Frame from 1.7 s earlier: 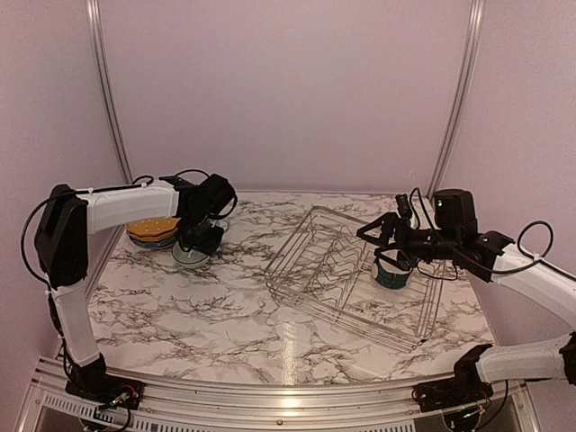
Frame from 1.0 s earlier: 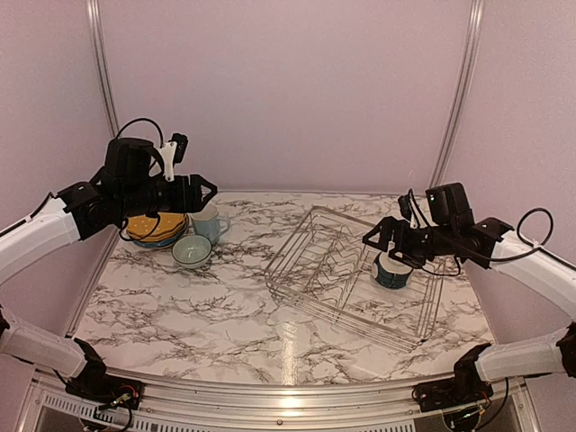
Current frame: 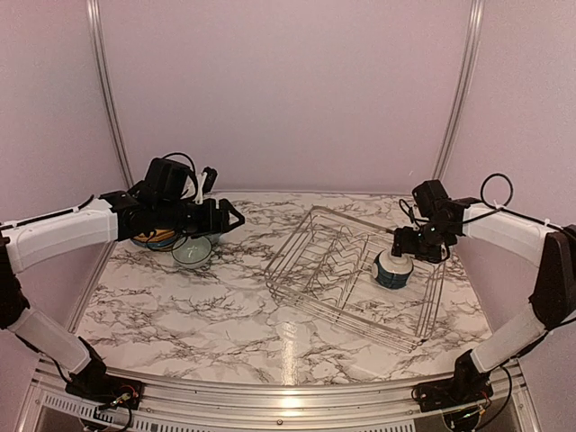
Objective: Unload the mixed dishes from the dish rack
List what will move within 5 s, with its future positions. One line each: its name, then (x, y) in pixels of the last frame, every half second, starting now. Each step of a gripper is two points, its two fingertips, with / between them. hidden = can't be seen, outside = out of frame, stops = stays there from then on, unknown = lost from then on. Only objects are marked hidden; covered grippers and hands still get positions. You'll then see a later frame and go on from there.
dark teal bowl with white interior: (392, 270) (389, 271) (387, 272) (383, 276) (380, 280) (379, 280) (377, 279) (375, 275) (372, 269) stops
robot's left gripper: (221, 225)/(243, 220) (239, 258)/(262, 253) (249, 262)/(273, 257) (255, 262)/(279, 257) (264, 269)/(284, 265) stops
robot's right gripper: (393, 252)/(420, 257) (396, 257)/(420, 259) (383, 263)/(408, 265) (379, 261)/(406, 267) (381, 270)/(407, 282) (379, 265)/(398, 288) (380, 262)/(399, 287) (376, 259)/(394, 284) (380, 244)/(393, 270) (380, 239)/(387, 261) (376, 243)/(379, 254)

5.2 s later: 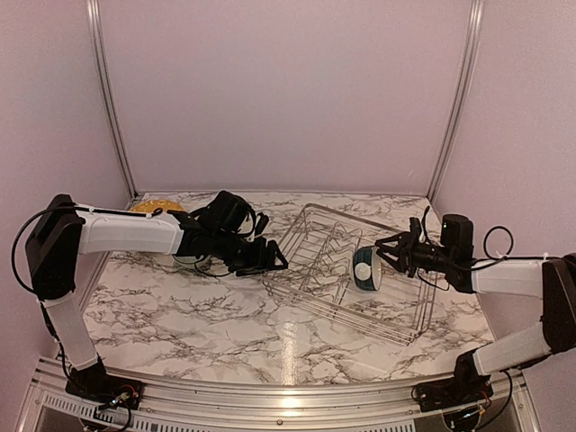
dark teal bowl with white interior: (366, 268) (377, 268) (377, 268) (377, 268) (379, 264) (386, 252) (372, 243) (338, 237) (317, 234) (306, 234) (297, 231)
robot's left gripper: (267, 271)/(287, 267) (268, 272)/(289, 268) (263, 265)/(289, 263) (245, 250)/(274, 251) (242, 240)/(273, 242) (248, 238)/(278, 239) (279, 223)/(310, 223) (295, 234)/(324, 235) (286, 239)/(301, 240) (279, 239)/(285, 239) (272, 232)/(276, 232)
robot's right gripper: (376, 243)/(377, 251) (373, 237)/(381, 248) (387, 260)/(409, 266) (385, 271)/(398, 272) (389, 268)/(392, 268) (399, 255)/(401, 255) (398, 235)/(399, 236) (355, 230)/(356, 230) (335, 231)/(337, 231) (327, 230)/(328, 230) (321, 227)/(323, 227)

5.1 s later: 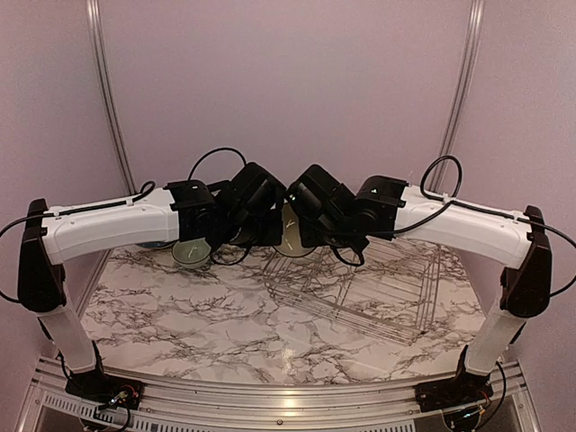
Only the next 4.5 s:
dark teal bowl with white interior: (294, 230) (280, 234) (248, 229) (205, 219) (190, 232) (192, 243) stops
robot's left gripper: (268, 230)/(272, 230) (255, 237)/(258, 237) (227, 232)/(229, 232) (176, 227)/(178, 226) (168, 242)/(170, 242) (173, 248)/(174, 247) (169, 247)/(174, 245) (144, 218)/(173, 206) (86, 145)/(114, 124) (38, 119)/(60, 97)
robot's right gripper: (317, 226)/(320, 225) (293, 215)/(320, 214) (316, 182)/(357, 187) (357, 182)/(397, 191) (370, 183)/(410, 192) (374, 184)/(414, 193) (374, 184)/(414, 193) (381, 184)/(422, 192) (419, 147)/(458, 158) (461, 118)/(491, 134)

